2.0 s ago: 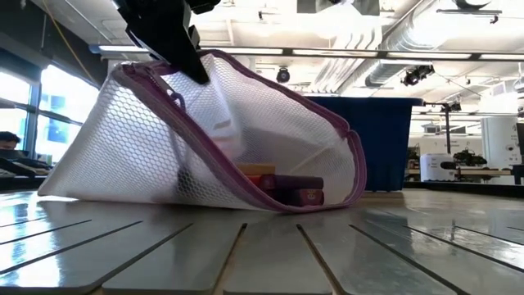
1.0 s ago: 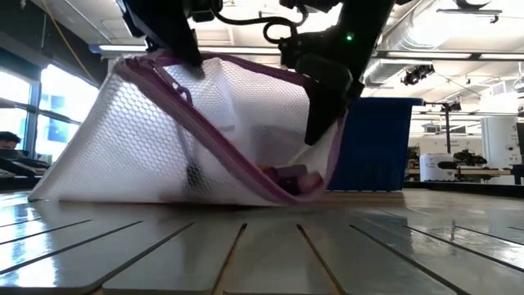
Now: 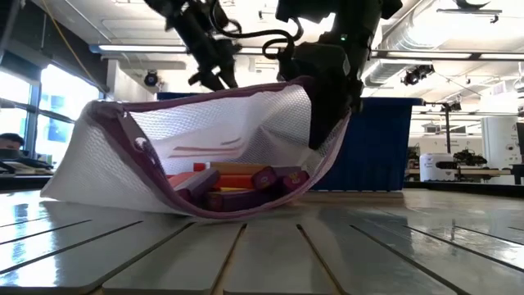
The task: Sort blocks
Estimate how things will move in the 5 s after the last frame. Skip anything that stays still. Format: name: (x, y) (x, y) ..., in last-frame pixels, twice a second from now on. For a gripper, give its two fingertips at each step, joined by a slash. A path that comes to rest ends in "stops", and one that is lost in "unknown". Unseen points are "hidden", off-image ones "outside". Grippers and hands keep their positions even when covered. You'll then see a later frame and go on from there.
robot's left gripper: (227, 96)/(234, 91) (228, 131)/(239, 128) (223, 161)/(234, 160) (220, 163)/(231, 161) (223, 165)/(235, 162) (224, 175)/(235, 173) (233, 162)/(237, 162) (246, 74)/(250, 73) outside outside outside
robot's right gripper: (311, 161)/(311, 161) (311, 161)/(311, 161) (316, 161)/(316, 161) (319, 161)/(319, 161) (318, 161)/(318, 161) (316, 160)/(316, 160) (314, 159)/(314, 159) (314, 160)/(314, 160) (311, 159)/(311, 159) (296, 153)/(296, 153) (287, 148)/(287, 148)

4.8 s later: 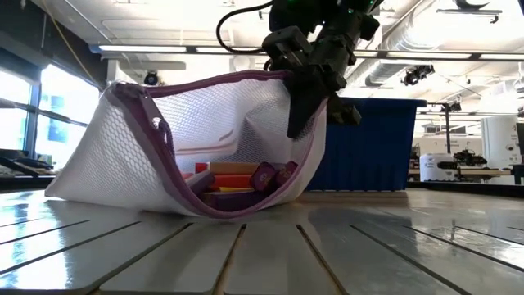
white mesh pouch with purple zipper: (195, 147) (195, 147) (199, 141) (200, 136) (196, 141) (196, 141) (196, 141) (188, 135) (188, 130) (180, 139) (174, 152)
teal marker: hidden (285, 72) (222, 111) (185, 167) (175, 176) (175, 176) (175, 176) (166, 175) (175, 174) (168, 175) (162, 176)
robot's left gripper: outside (270, 70)/(278, 65) (210, 112)/(219, 116) (184, 108)/(196, 114) (174, 43)/(186, 41) (212, 57)/(229, 53) (216, 88)/(231, 92) (177, 125)/(178, 127) (160, 110)/(160, 110) (132, 106)/(132, 107) (83, 93)/(69, 88)
robot's right gripper: (290, 149)/(290, 149) (288, 148)/(288, 148) (289, 147)/(289, 147) (291, 147)/(291, 147) (292, 147)/(292, 147) (291, 147)/(291, 147) (290, 146)/(290, 146) (293, 145)/(294, 145) (299, 94)/(299, 103) (303, 4)/(302, 16) outside

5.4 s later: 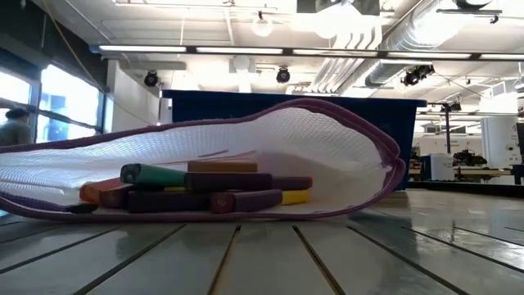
blue plastic bin: (293, 142) (293, 142) (293, 141) (290, 140) (281, 141) stops
robot's left gripper: outside (194, 15)/(201, 6) (189, 64)/(205, 56) (189, 98)/(204, 91) (191, 99)/(206, 91) (180, 92)/(195, 88) (186, 110)/(201, 106) (191, 111)/(205, 107) (182, 101)/(196, 98) (185, 108)/(198, 104) (197, 117)/(210, 112)
robot's right gripper: outside (348, 8)/(358, 14) (364, 59)/(380, 60) (361, 109)/(376, 108) (358, 118)/(372, 119) (355, 118)/(369, 118) (354, 117)/(368, 119) (354, 121)/(369, 123) (348, 112)/(363, 113) (351, 113)/(365, 114) (349, 119)/(363, 121)

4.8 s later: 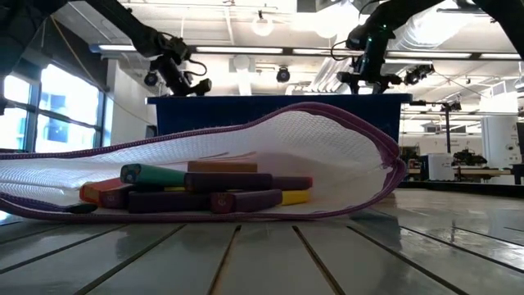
blue plastic bin: (279, 141) (279, 141) (280, 123) (282, 108) (274, 96) (269, 85) (277, 81) (278, 80) (279, 84) stops
gray slotted divider: hidden hidden (278, 111) (278, 101) (272, 91) (271, 83) (278, 80) (279, 79) (281, 82) stops
robot's left gripper: (191, 116)/(204, 112) (200, 116)/(207, 113) (201, 94)/(204, 92) (191, 66)/(194, 64) (181, 60)/(184, 58) (168, 39)/(172, 37) (162, 36)/(166, 34) (165, 43)/(169, 42) (151, 47)/(156, 45) (142, 46)/(151, 41) (124, 50)/(132, 42)
robot's right gripper: (350, 114)/(365, 115) (349, 124)/(361, 125) (352, 106)/(356, 107) (352, 84)/(356, 85) (345, 75)/(349, 76) (358, 75)/(361, 76) (368, 66)/(372, 68) (377, 75)/(381, 76) (391, 87)/(399, 89) (400, 69)/(407, 74) (421, 77)/(426, 83)

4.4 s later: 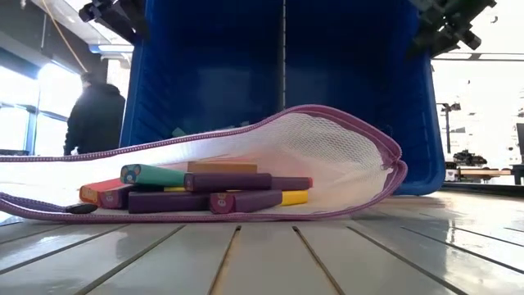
robot's left gripper: (142, 47)/(151, 42) (130, 50)/(139, 43) (113, 48)/(121, 39) (89, 72)/(88, 67) (86, 81)/(83, 79) (133, 55)/(129, 51) (188, 70)/(190, 68) (216, 109)/(216, 109) (214, 106)/(214, 106) (215, 47)/(215, 47) (208, 31)/(208, 31)
robot's right gripper: (397, 70)/(405, 75) (413, 76)/(420, 82) (441, 78)/(445, 85) (472, 79)/(474, 88) (465, 70)/(465, 82) (377, 136)/(390, 144) (344, 137)/(347, 137) (332, 127)/(332, 127) (323, 118)/(323, 118) (308, 72)/(314, 74) (275, 73)/(289, 75)

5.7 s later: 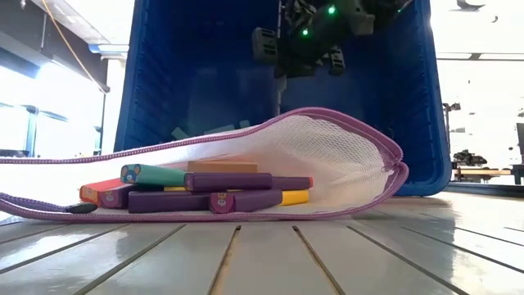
white mesh pouch with purple zipper: (178, 168) (183, 178) (183, 178) (192, 190) (212, 197) (213, 184) stops
teal marker: (162, 176) (161, 177) (161, 177) (159, 179) hidden (121, 180) stops
gray slotted divider: (279, 85) (274, 83) (273, 83) (284, 80) (297, 68) (303, 49) (347, 50) (376, 101) (399, 150) (436, 175) (463, 195)
robot's right gripper: (273, 87)/(277, 88) (272, 83)/(272, 83) (273, 88)/(273, 88) (283, 71)/(283, 71) (308, 40)/(309, 40) (299, 21)/(299, 21) outside (392, 48)/(392, 48) (396, 145)/(396, 145) (465, 146)/(447, 146) (421, 55)/(389, 77)

